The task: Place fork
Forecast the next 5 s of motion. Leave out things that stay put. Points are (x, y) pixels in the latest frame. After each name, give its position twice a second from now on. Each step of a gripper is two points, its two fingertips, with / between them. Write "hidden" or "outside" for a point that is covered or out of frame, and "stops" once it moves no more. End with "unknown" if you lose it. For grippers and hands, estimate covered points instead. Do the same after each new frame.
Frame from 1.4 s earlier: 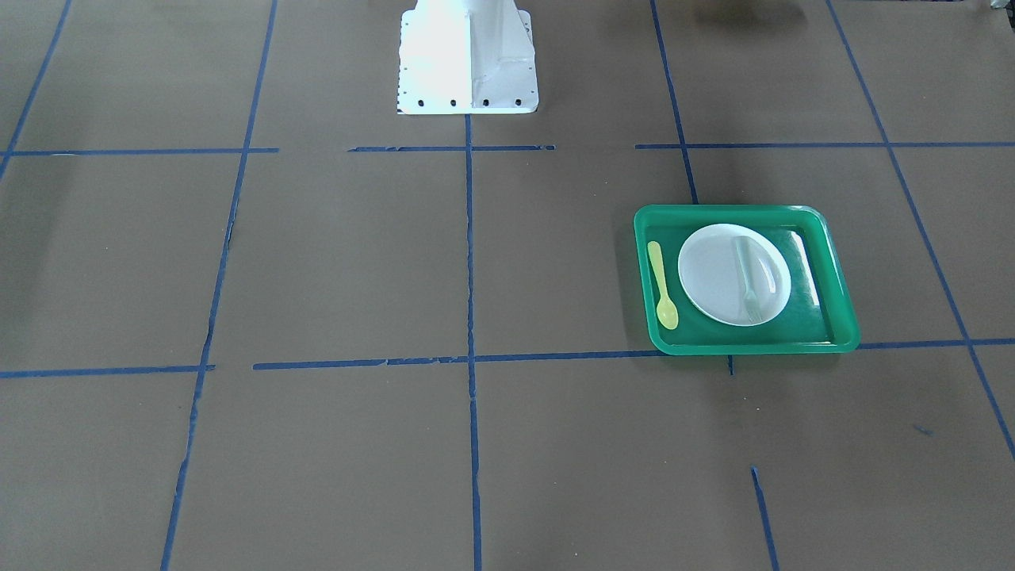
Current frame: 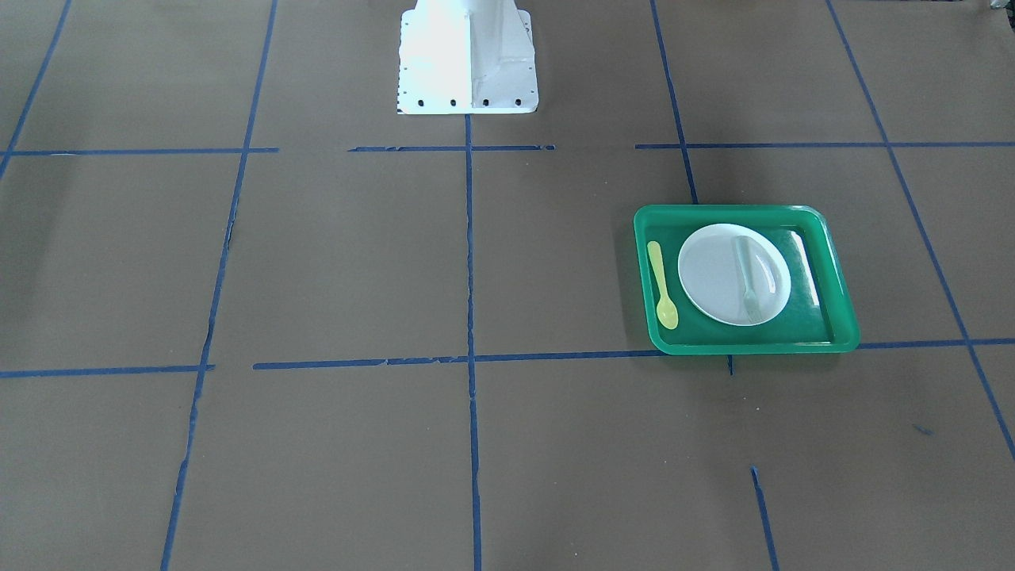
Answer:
pale plastic fork: (747, 276) (747, 276) (747, 276) (747, 276) (747, 276) (747, 276) (752, 276) (805, 271) (812, 280) (817, 286) (816, 287)
robot's left gripper: outside/(1011, 200) (889, 240)/(834, 231) (785, 271)/(739, 263) (773, 283)/(733, 276) (769, 284)/(734, 278) (762, 282)/(734, 278) (750, 278)/(742, 277) (806, 277)/(797, 276) (825, 285)/(816, 286) (823, 295)/(815, 295) (832, 293)/(803, 295)

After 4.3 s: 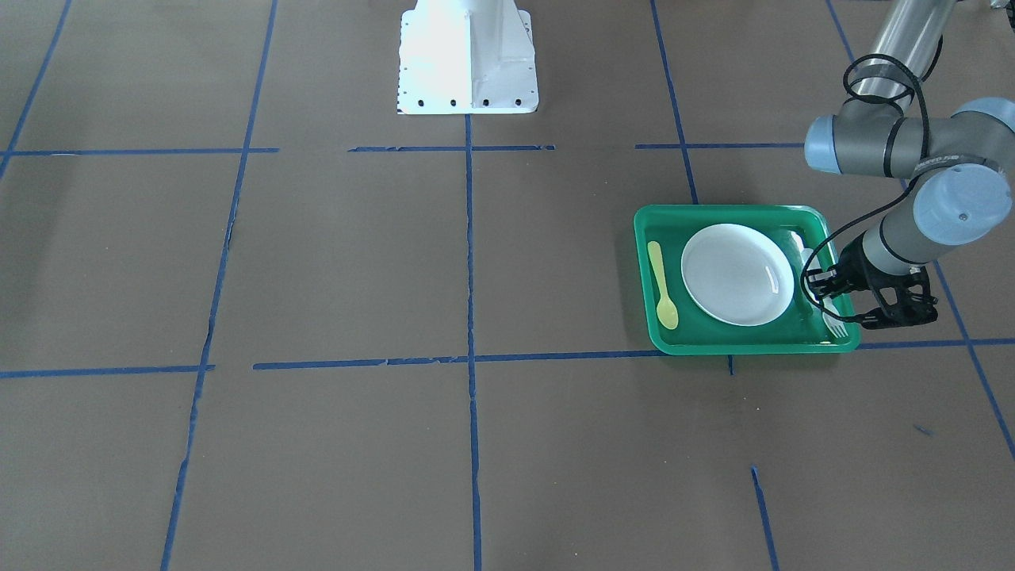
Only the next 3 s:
robot's left gripper: (824, 293)/(815, 294) (828, 294)/(808, 296) (892, 289)/(835, 293) outside outside outside outside

